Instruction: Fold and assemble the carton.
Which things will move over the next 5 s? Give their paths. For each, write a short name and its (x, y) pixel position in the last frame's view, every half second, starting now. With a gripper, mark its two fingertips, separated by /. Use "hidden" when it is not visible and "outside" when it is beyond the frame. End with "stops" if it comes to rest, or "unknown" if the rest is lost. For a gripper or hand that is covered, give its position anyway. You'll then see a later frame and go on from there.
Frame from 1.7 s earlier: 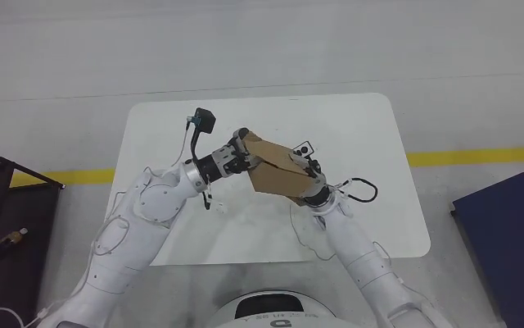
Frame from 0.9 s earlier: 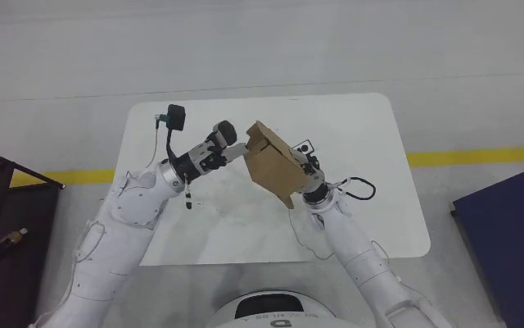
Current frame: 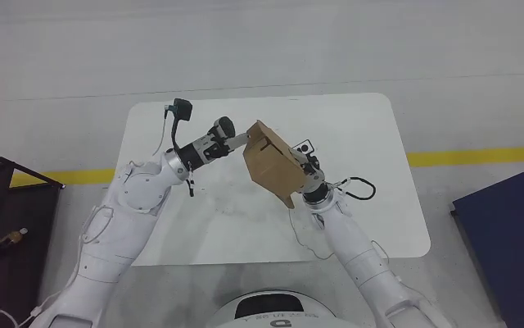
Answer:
left gripper: (249, 136)/(229, 122) (254, 142)/(236, 126) (259, 149)/(244, 130) (263, 152)/(249, 134) (262, 150)/(252, 136) (253, 148)/(248, 138) (235, 148)/(242, 142) (237, 148)/(243, 143) (251, 146)/(250, 141) (260, 145)/(253, 139) (257, 144)/(250, 135)

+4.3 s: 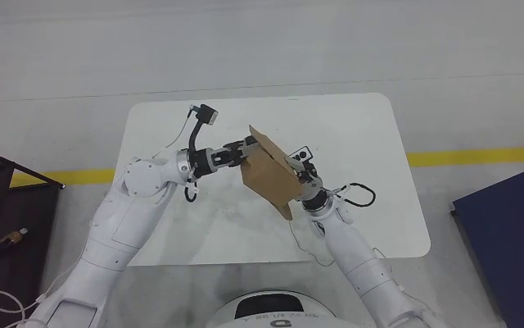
left gripper: (260, 145)/(255, 140) (258, 145)/(251, 136) (256, 150)/(247, 135) (254, 163)/(240, 137) (264, 154)/(242, 130) (269, 159)/(247, 134) (267, 156)/(247, 134) (246, 149)/(239, 129) (231, 140)/(236, 126) (234, 117)/(254, 129) (229, 107)/(261, 143)
right gripper: (287, 158)/(282, 175) (287, 158)/(282, 175) (287, 158)/(282, 175) (287, 158)/(282, 175) (287, 158)/(282, 175) (287, 158)/(282, 175) (287, 158)/(282, 175) (291, 157)/(286, 175) (294, 156)/(290, 175) stops

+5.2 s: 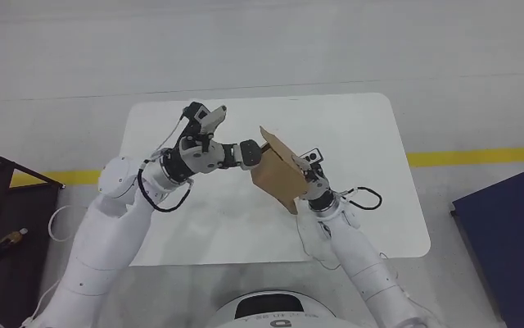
left gripper: (225, 107)/(260, 153) (243, 108)/(269, 153) (256, 115)/(272, 153) (264, 126)/(271, 148) (264, 132)/(268, 149) (261, 138)/(264, 155) (258, 143)/(259, 162) (256, 152)/(257, 170) (254, 161)/(253, 178) (255, 166)/(251, 186) (257, 169)/(251, 193)

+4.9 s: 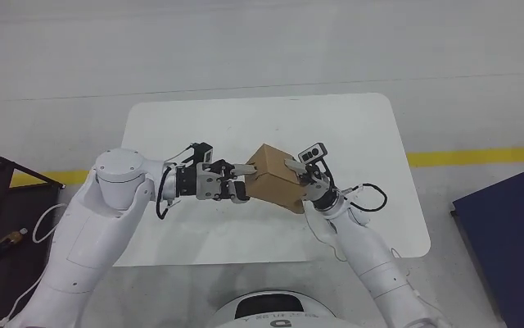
brown cardboard carton: (275, 177) (276, 179) (276, 178) (276, 176) (268, 177) (281, 187) (293, 191) (294, 191) (295, 190) (292, 188) (286, 184)
left gripper: (256, 169)/(250, 193) (261, 171)/(255, 192) (263, 168)/(256, 191) (228, 141)/(230, 189) (199, 126)/(222, 175) (191, 121)/(216, 169) (165, 124)/(199, 167) (159, 125)/(195, 166) stops
right gripper: (285, 162)/(286, 180) (285, 162)/(286, 180) (285, 162)/(286, 180) (287, 162)/(287, 180) (267, 164)/(273, 174) (270, 184)/(278, 183) (279, 195)/(291, 189) (260, 188)/(293, 174) (281, 167)/(315, 152) (297, 157)/(322, 147) (290, 157)/(311, 154)

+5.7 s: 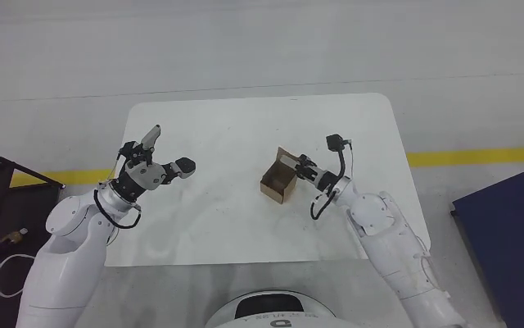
left gripper: (159, 125)/(195, 166) (159, 125)/(195, 166) (159, 125)/(195, 166) (159, 125)/(195, 166) (159, 125)/(195, 166) (159, 125)/(195, 166) (159, 125)/(195, 166) (159, 125)/(195, 166) (160, 126)/(195, 167) (161, 126)/(196, 167) (180, 143)/(193, 180)
right gripper: (281, 157)/(295, 162) (288, 161)/(304, 164) (295, 165)/(313, 166) (298, 172)/(317, 171) (285, 176)/(304, 177) (278, 177)/(296, 178) (273, 178)/(288, 179) (276, 178)/(285, 177) (281, 177)/(288, 174) (286, 177)/(292, 173) (278, 166)/(300, 170)

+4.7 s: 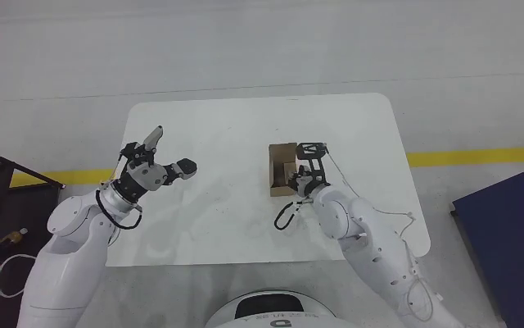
brown cardboard carton: (283, 171) (281, 172) (281, 172) (279, 173) (274, 174) (268, 175) (266, 175) (266, 173) (266, 172) (265, 175) (264, 176)
left gripper: (161, 126)/(196, 167) (208, 155)/(212, 178) (260, 168)/(250, 171) (272, 162)/(260, 165) (264, 161)/(253, 164) (256, 160)/(245, 163) (254, 163)/(244, 165) (262, 171)/(253, 173) (265, 174)/(256, 176) (260, 170)/(249, 172) (244, 158)/(232, 161)
right gripper: (288, 176)/(294, 173) (285, 164)/(305, 168) (295, 166)/(311, 170) (291, 171)/(305, 174) (285, 169)/(299, 171) (279, 167)/(292, 168) (276, 166)/(288, 167) (276, 166)/(289, 167) (278, 167)/(291, 167) (280, 168)/(294, 167) (279, 180)/(296, 171)

